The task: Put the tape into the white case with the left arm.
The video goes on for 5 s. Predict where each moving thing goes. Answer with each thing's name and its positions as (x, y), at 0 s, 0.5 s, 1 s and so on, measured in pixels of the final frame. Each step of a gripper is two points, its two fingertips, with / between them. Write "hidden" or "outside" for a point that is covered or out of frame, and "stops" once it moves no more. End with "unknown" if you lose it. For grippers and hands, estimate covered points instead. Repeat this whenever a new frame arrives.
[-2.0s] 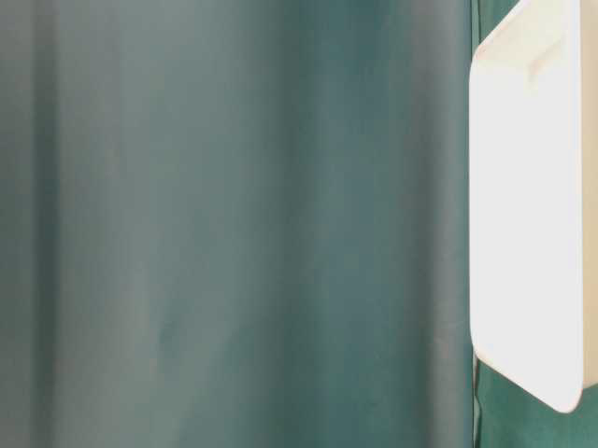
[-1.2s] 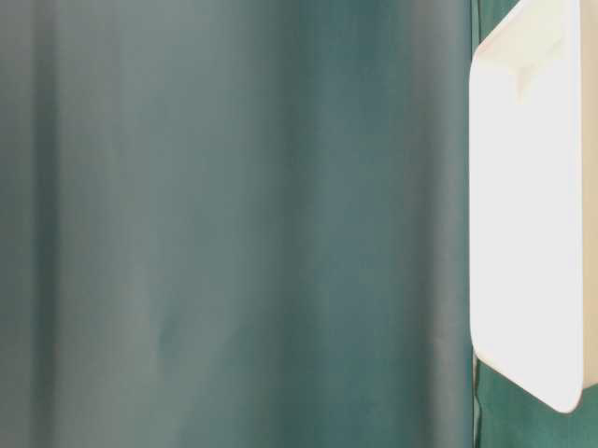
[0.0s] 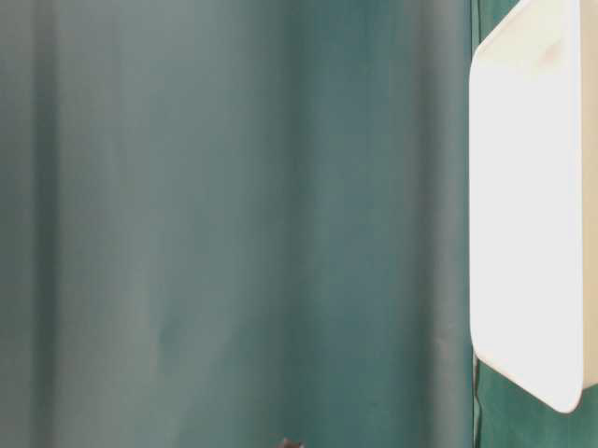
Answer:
robot's left gripper: outside (341, 396)/outside (410, 372)/(435, 441) (421, 381)/outside (419, 402)/outside (465, 398)/outside (564, 345)/outside outside outside outside outside

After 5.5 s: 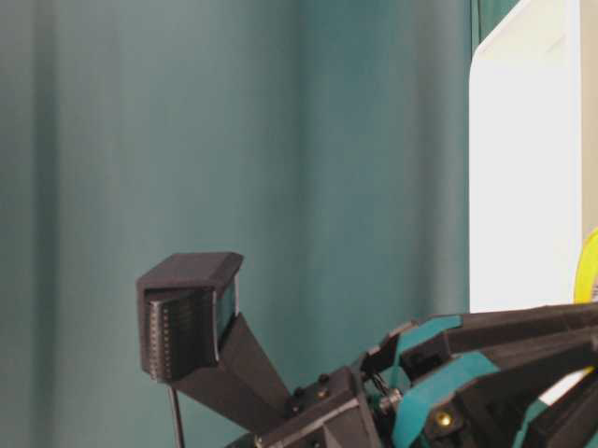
yellow tape roll: (596, 295) (539, 237) (490, 164) (482, 115) (492, 103) (539, 103) stops
robot's left gripper: outside (514, 236)/(527, 237) (472, 154)/(483, 151) (465, 100)/(476, 93) (453, 99)/(482, 78) (452, 97)/(495, 67) (463, 122)/(517, 107) (477, 140)/(540, 139) (472, 236)/(531, 260) (474, 343)/(529, 394) (464, 400)/outside

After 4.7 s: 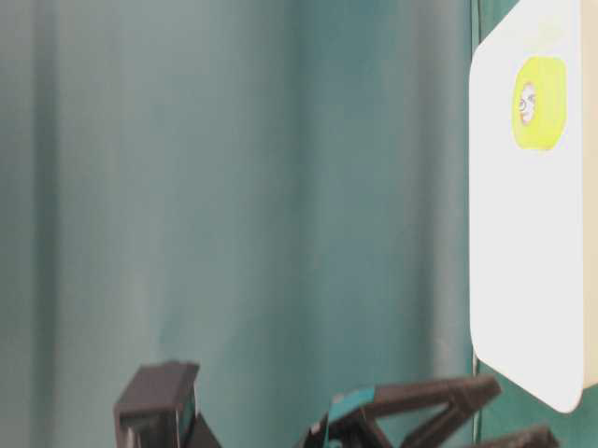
robot's left gripper: (477, 379)/(533, 441) (464, 399)/outside (460, 393)/outside (484, 352)/(544, 410) (524, 230)/outside (567, 133)/outside outside outside outside outside (542, 87)/(563, 82)

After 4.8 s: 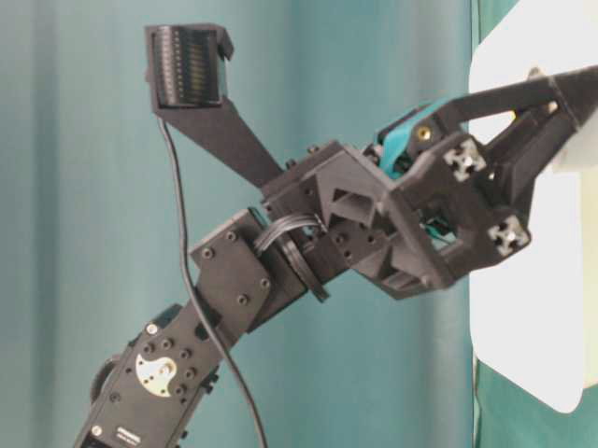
white tape roll: (563, 103) (527, 108) (518, 90) (519, 81) (565, 77) stops
robot's left gripper: (558, 78)/(582, 74) (515, 93)/(533, 88) (517, 67)/(534, 59) (514, 65)/(531, 57) (499, 71)/(552, 43) (458, 70)/(508, 47) (434, 81)/(484, 66) (430, 195)/(477, 209) (436, 323)/(485, 368) (433, 372)/(483, 427) (444, 363)/(497, 417)

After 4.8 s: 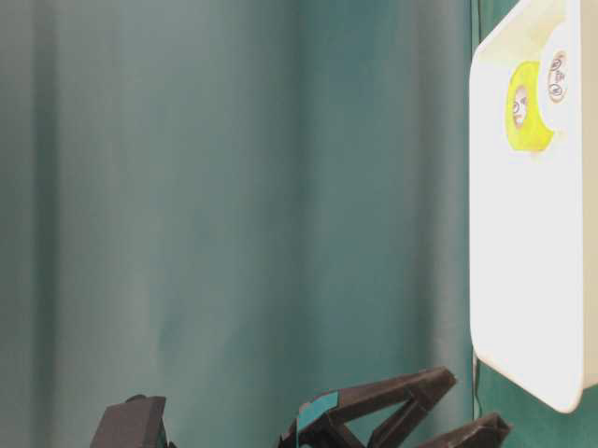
black tape roll: hidden hidden hidden hidden hidden hidden hidden hidden (596, 175) (544, 181) (471, 196)
robot's left gripper: (433, 372)/(483, 427) (472, 322)/(536, 379) (510, 259)/(595, 320) (568, 173)/outside outside outside outside outside (570, 151)/(596, 162) (488, 171)/(502, 173) (433, 195)/(443, 194)

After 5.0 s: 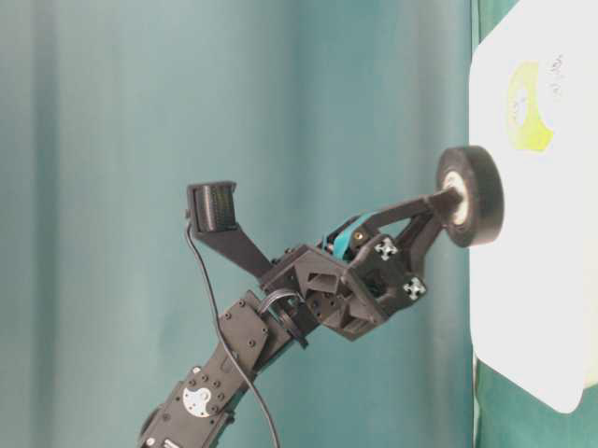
black tape roll: (470, 196) (477, 215) (511, 208) (533, 203) stops
robot's left gripper: (433, 196)/(443, 194) (445, 217)/(454, 214) (433, 213)/(452, 207) (423, 225)/(462, 213) (412, 271)/(455, 276) (414, 347)/(460, 378) (420, 425)/outside (422, 441)/outside outside outside outside

